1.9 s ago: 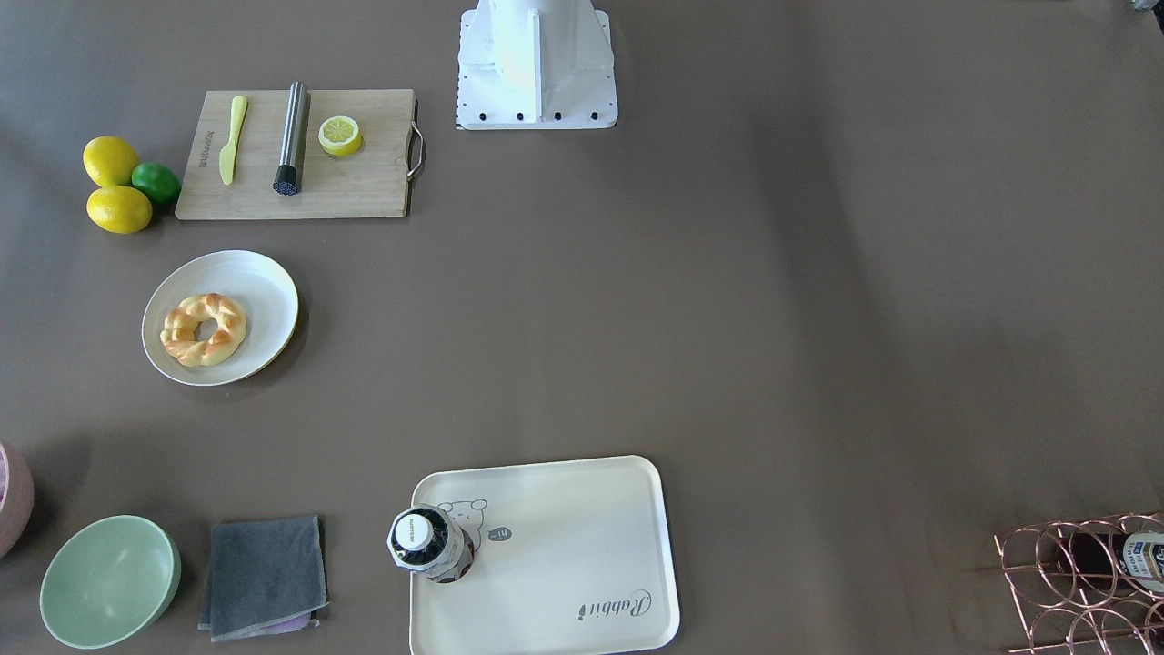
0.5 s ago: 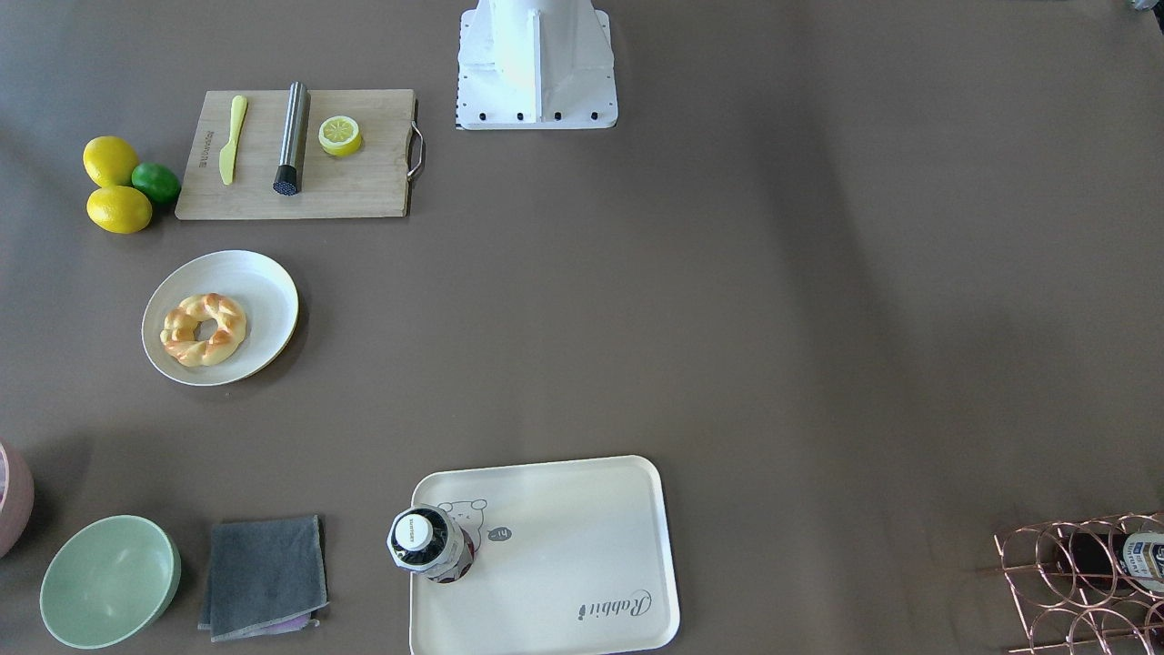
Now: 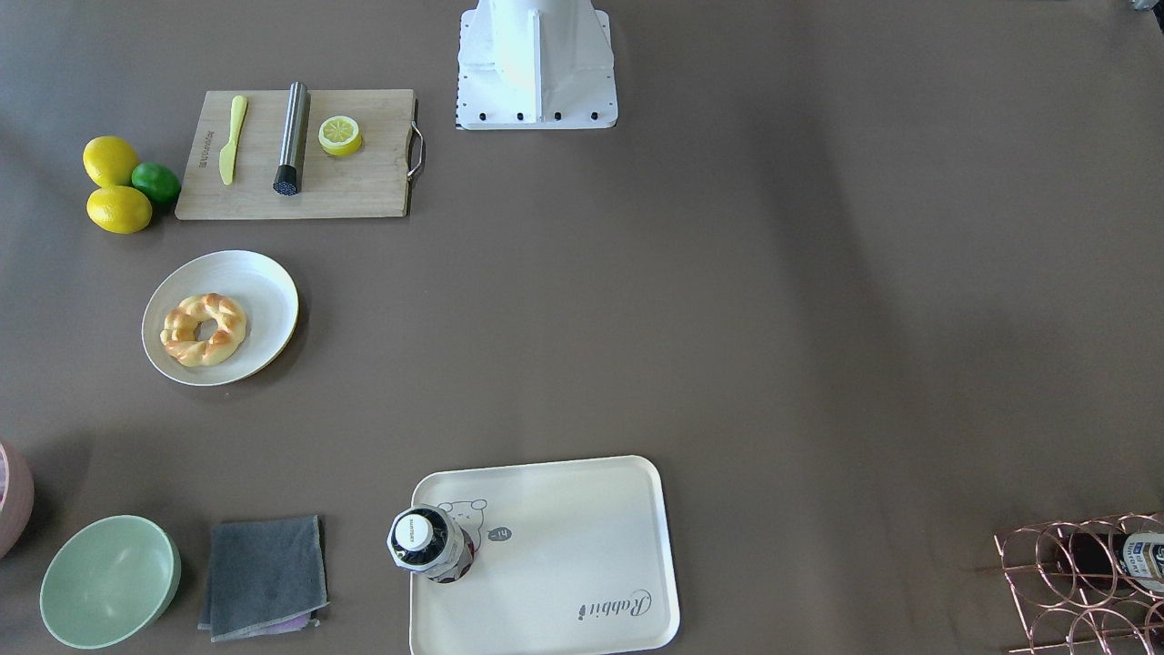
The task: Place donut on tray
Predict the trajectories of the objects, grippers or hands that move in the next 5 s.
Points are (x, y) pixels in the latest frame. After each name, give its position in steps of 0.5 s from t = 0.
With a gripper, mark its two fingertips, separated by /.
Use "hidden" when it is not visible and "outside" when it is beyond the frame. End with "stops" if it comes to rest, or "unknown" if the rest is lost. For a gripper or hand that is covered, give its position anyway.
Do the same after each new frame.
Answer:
robot's right gripper: outside outside outside outside outside (88, 279)/(28, 284) (151, 307)/(94, 311) (179, 318)/(131, 322) (190, 319)/(150, 322) (170, 312)/(137, 315) (166, 317)/(138, 318)

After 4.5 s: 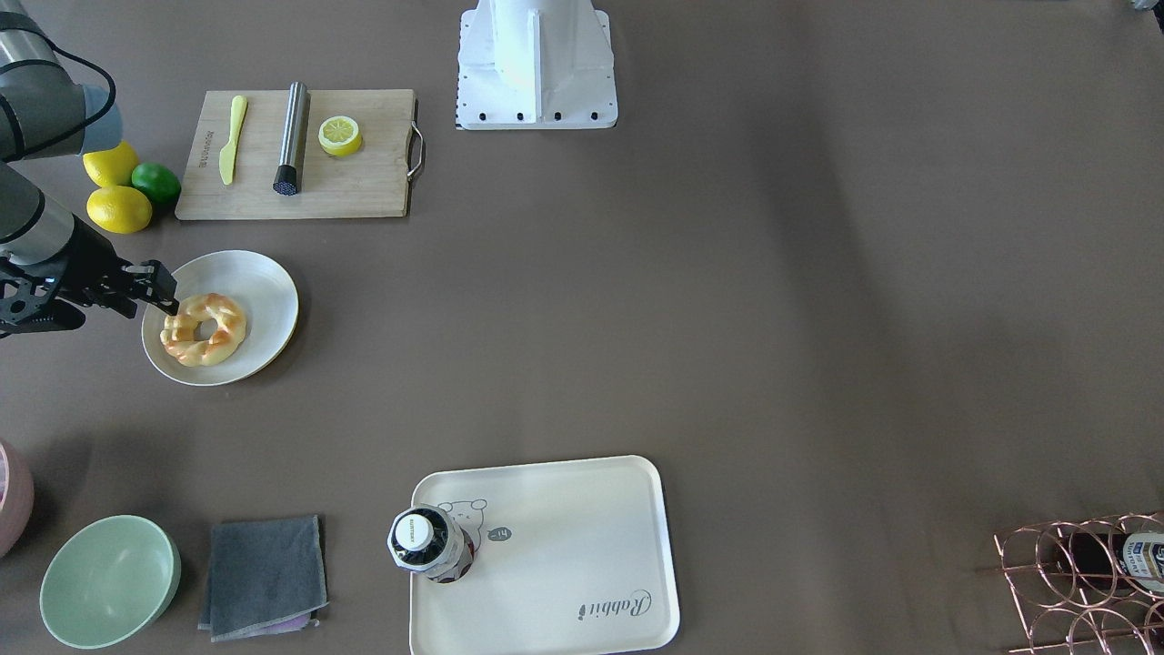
white plate: (220, 318) (220, 318) (220, 318) (222, 318) (229, 317) (296, 285) (424, 252) (499, 232) (525, 217) (551, 203) (554, 205)
golden braided donut: (204, 329) (204, 329) (204, 329) (206, 329) (213, 328) (276, 299) (400, 263) (473, 241) (499, 227) (524, 214) (527, 217)
robot's left gripper: outside outside outside outside outside (1160, 216)/(1089, 201) (906, 249)/(843, 231) (716, 228)/(654, 215) (663, 215)/(603, 204) (648, 213)/(608, 207) (643, 212)/(610, 207)
robot's right gripper: (169, 312)/(136, 315) (167, 318)/(139, 319) (171, 322)/(150, 323) (165, 321)/(163, 321) (193, 299)/(191, 299) (253, 278)/(251, 279) (364, 253)/(362, 253) (429, 224)/(428, 224) (463, 204)/(462, 204) (472, 196)/(471, 196) (475, 194)/(474, 194)

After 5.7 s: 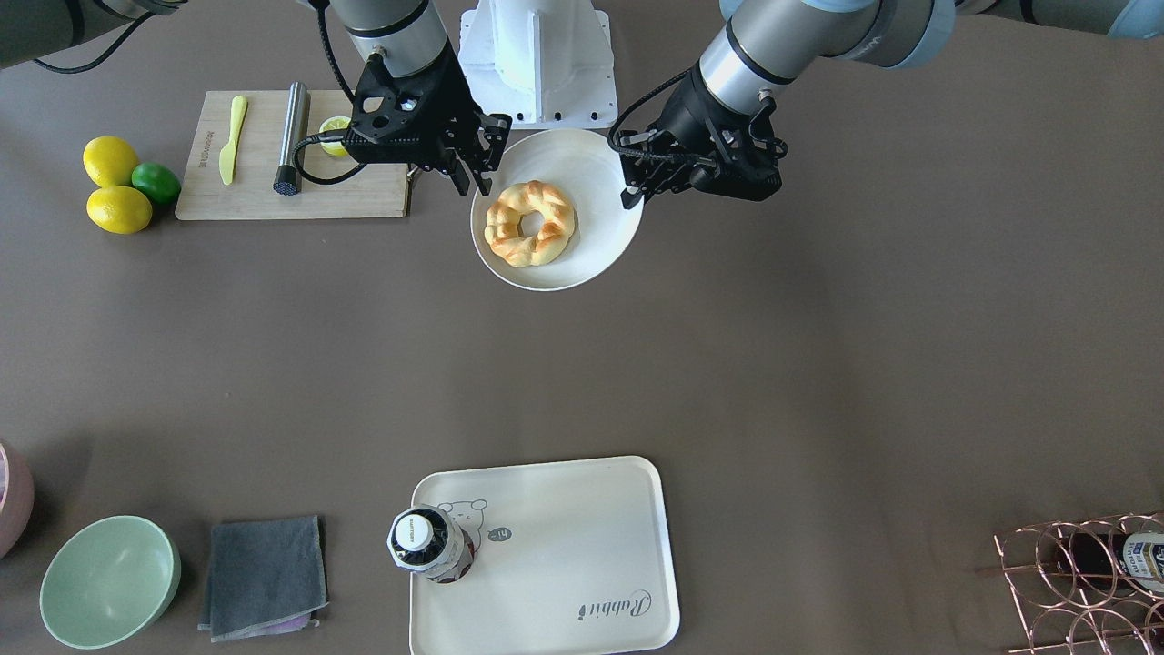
white plate: (557, 209) (578, 269) (600, 329) (619, 410) (626, 515) (616, 561) (596, 564) (590, 561) stops
golden braided donut: (529, 224) (550, 284) (572, 345) (591, 428) (602, 536) (596, 585) (576, 589) (571, 587) stops
robot's left gripper: (629, 212)/(624, 211) (645, 237)/(640, 236) (682, 326)/(677, 327) (690, 437)/(686, 439) (677, 499)/(673, 502) (669, 516)/(666, 519) (647, 515)/(644, 518) (638, 511)/(635, 514) (640, 506)/(629, 515) (730, 478)/(679, 499) (997, 410)/(921, 409)
robot's right gripper: (487, 195)/(469, 195) (478, 212)/(413, 209) (383, 234)/(314, 223) (257, 270)/(189, 251) (143, 303)/(69, 284) (88, 345)/(14, 322) (46, 336)/outside outside outside outside outside

